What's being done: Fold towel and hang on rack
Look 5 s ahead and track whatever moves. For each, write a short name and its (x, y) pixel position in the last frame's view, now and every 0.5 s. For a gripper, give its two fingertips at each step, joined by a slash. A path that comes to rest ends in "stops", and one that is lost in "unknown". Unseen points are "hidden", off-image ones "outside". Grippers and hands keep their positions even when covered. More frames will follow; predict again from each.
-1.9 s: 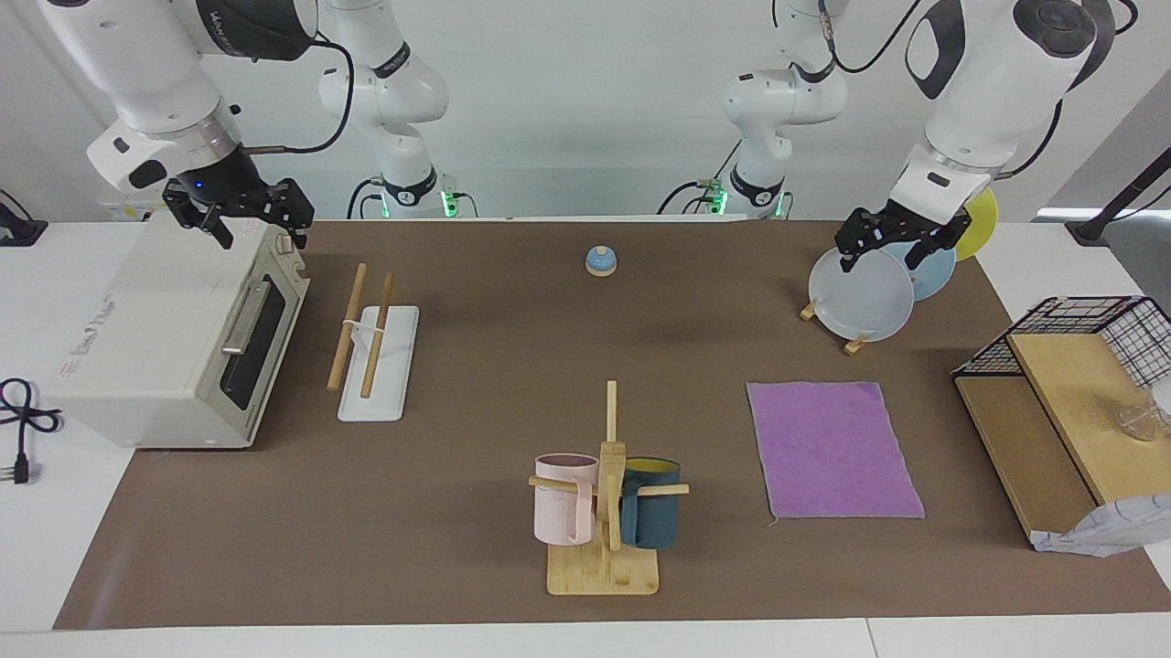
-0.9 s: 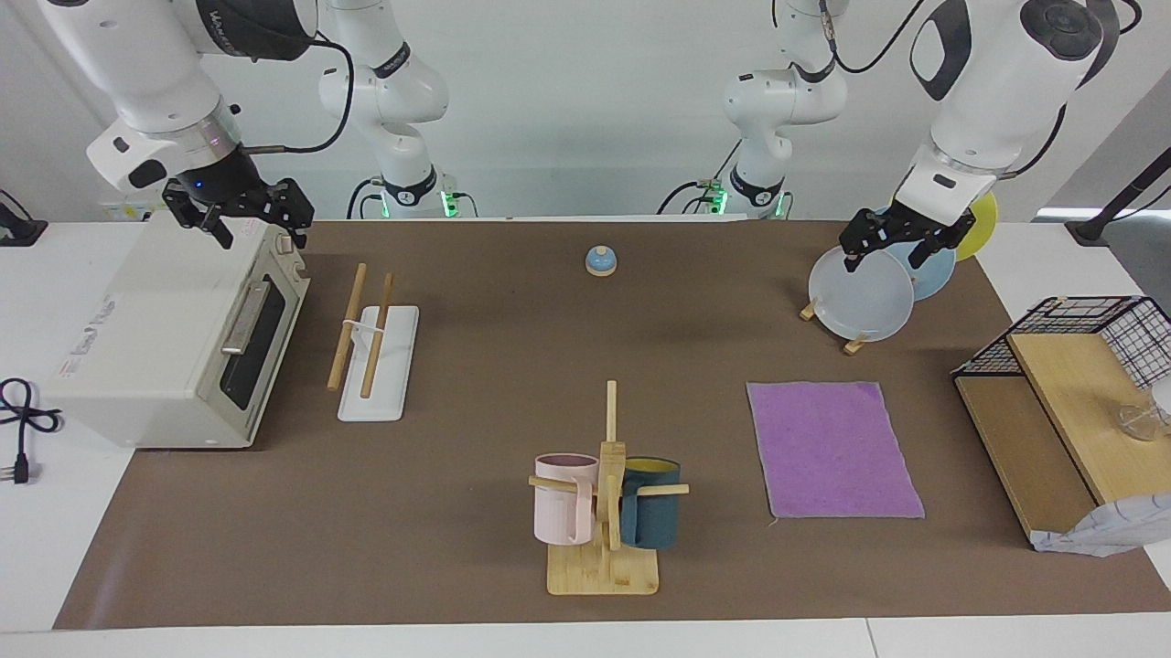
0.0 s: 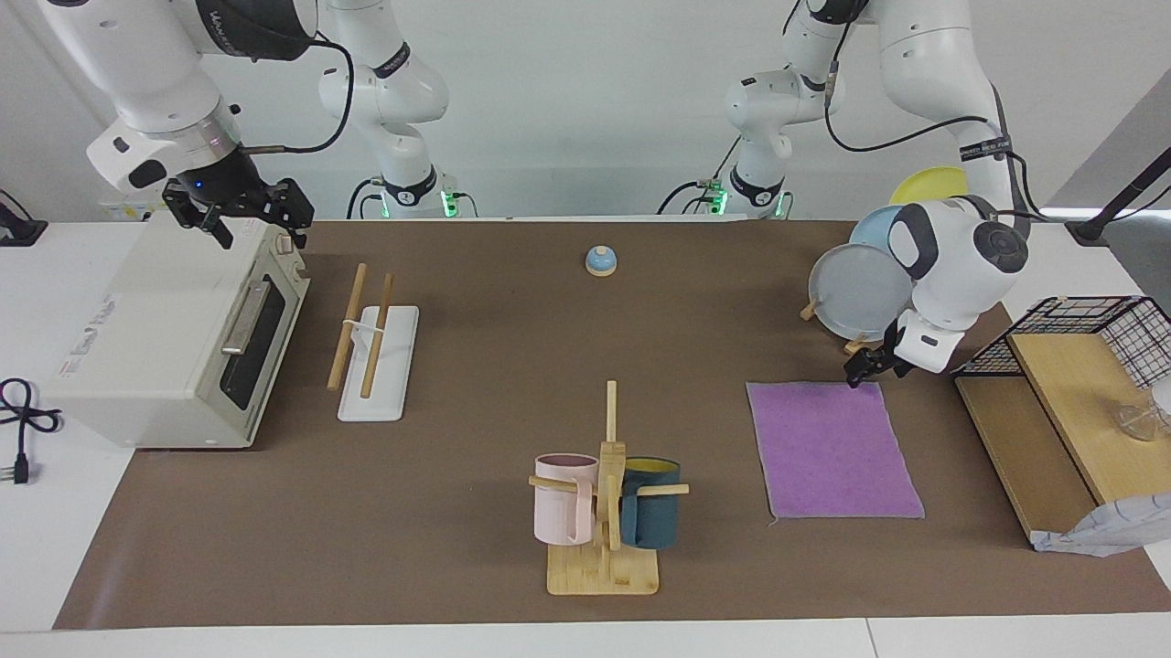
purple and grey towel: (832, 448) (833, 448) (835, 447) (836, 446) (836, 448) (822, 449) (774, 445) (762, 439) stops
robot's left gripper: (855, 385)/(899, 374) (858, 401)/(892, 391) (872, 399)/(875, 398) (874, 399)/(874, 399) (878, 401)/(879, 400) (816, 392)/(817, 392) (759, 384)/(763, 386) (739, 371)/(784, 381) (777, 374)/(829, 387) (760, 392)/(807, 406) (767, 397)/(794, 406)

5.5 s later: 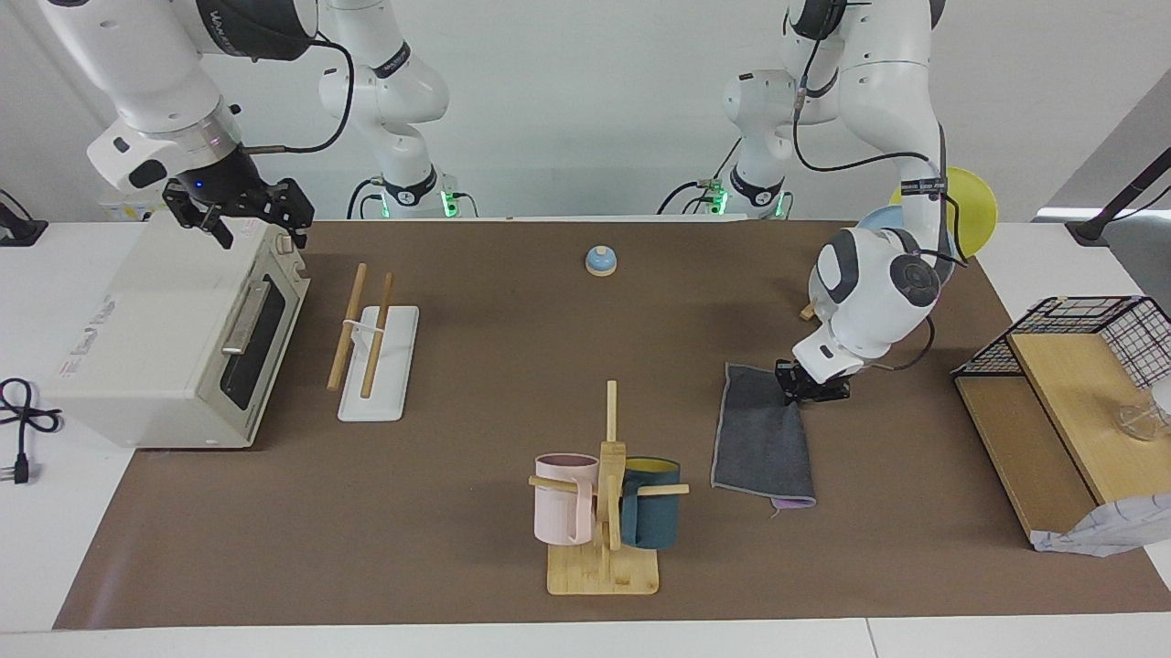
purple and grey towel: (763, 437) (777, 434) (770, 402) (741, 367) (681, 339) (604, 316) (550, 296) (558, 300) (556, 300) stops
robot's left gripper: (790, 403)/(791, 404) (802, 392)/(802, 392) (795, 365)/(796, 365) (753, 338)/(753, 338) (700, 310)/(699, 309) (610, 277)/(610, 276) (560, 264)/(560, 263) (562, 262)/(562, 261) (562, 262)/(562, 261) (562, 263)/(562, 262) (571, 275)/(559, 253)
robot's right gripper: (231, 244)/(299, 244) (231, 244)/(299, 244) (231, 244)/(299, 244) (231, 244)/(300, 244) (263, 244)/(332, 240) (396, 247)/(438, 254) (481, 241)/(494, 267) (523, 245)/(533, 281) (550, 253)/(556, 276) (555, 270)/(555, 271) (553, 270)/(554, 271)

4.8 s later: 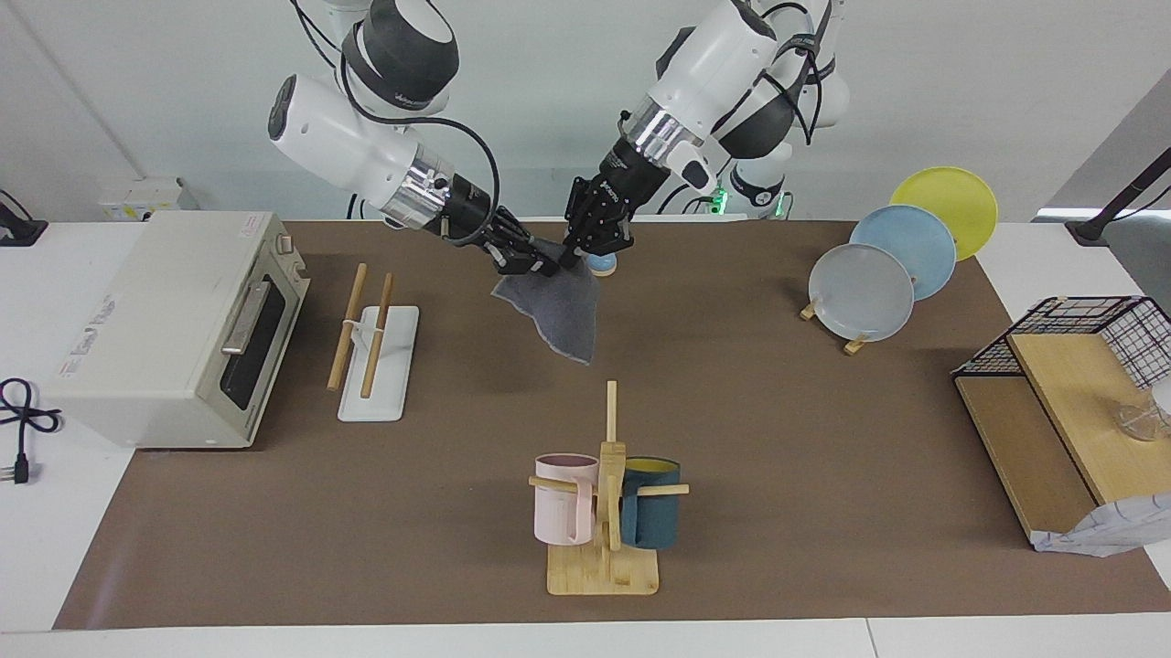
purple and grey towel: (554, 302) (523, 309) (457, 322) (401, 329) (364, 326) (350, 324) (350, 324) (360, 325) (371, 325) stops
robot's left gripper: (564, 266)/(560, 259) (610, 297)/(588, 259) (710, 332)/(697, 295) (775, 336)/(788, 311) (819, 325)/(859, 309) (856, 288)/(915, 281) (850, 265)/(910, 261) (846, 253)/(908, 250) stops
robot's right gripper: (555, 270)/(555, 271) (536, 270)/(537, 271) (451, 289)/(452, 289) (366, 298)/(367, 298) (326, 301)/(327, 301) (305, 303)/(306, 303) (304, 302)/(308, 302) (285, 302)/(324, 299) (267, 300)/(326, 295) (242, 255)/(310, 250) (254, 258)/(323, 254)

